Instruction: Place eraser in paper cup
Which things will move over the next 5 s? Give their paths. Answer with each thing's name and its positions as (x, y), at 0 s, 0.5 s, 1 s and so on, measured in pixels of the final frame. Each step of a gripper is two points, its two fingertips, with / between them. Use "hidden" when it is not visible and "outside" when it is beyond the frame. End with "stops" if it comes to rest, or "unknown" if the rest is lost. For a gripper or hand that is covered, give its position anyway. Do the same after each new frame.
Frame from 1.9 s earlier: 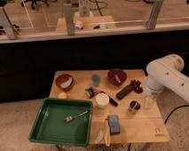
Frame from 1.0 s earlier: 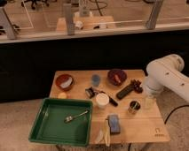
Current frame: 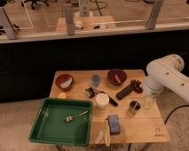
robot's right gripper: (145, 109)/(140, 88) (145, 109)/(140, 88) (145, 109)/(140, 88) (143, 103)/(138, 82) (139, 95)/(133, 77) (138, 95)/(132, 77) (136, 95)/(129, 77) (133, 97)/(124, 80) (128, 99)/(118, 84) (129, 100)/(118, 86) (128, 102)/(117, 87)

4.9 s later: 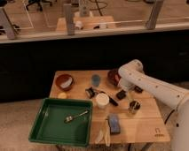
dark rectangular eraser: (126, 91) (126, 91) (126, 91) (126, 91) (126, 91) (126, 91) (126, 91) (125, 92) (124, 91) (123, 91) (122, 90)
robot's right gripper: (128, 101)/(117, 87) (128, 102)/(117, 88) (128, 102)/(117, 88) (129, 102)/(118, 87) (128, 101)/(117, 87) (127, 100)/(116, 86) (128, 100)/(117, 87) (127, 100)/(118, 90) (123, 96)/(121, 94) (121, 94)/(120, 93) (120, 93)/(119, 92)

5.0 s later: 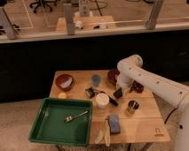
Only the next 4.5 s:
dark rectangular eraser: (122, 90) (124, 89) (131, 83) (130, 83) (127, 83) (122, 85) (117, 87) (112, 90) (109, 91) (107, 92)
robot's right gripper: (120, 93)/(119, 92) (120, 91)/(120, 90) (129, 84)/(129, 82) (130, 82)/(130, 81) (124, 84)/(124, 83) (122, 85)/(122, 84) (118, 86)/(117, 85) (113, 91)/(113, 90) (108, 92)/(108, 90) (106, 96)/(105, 89)

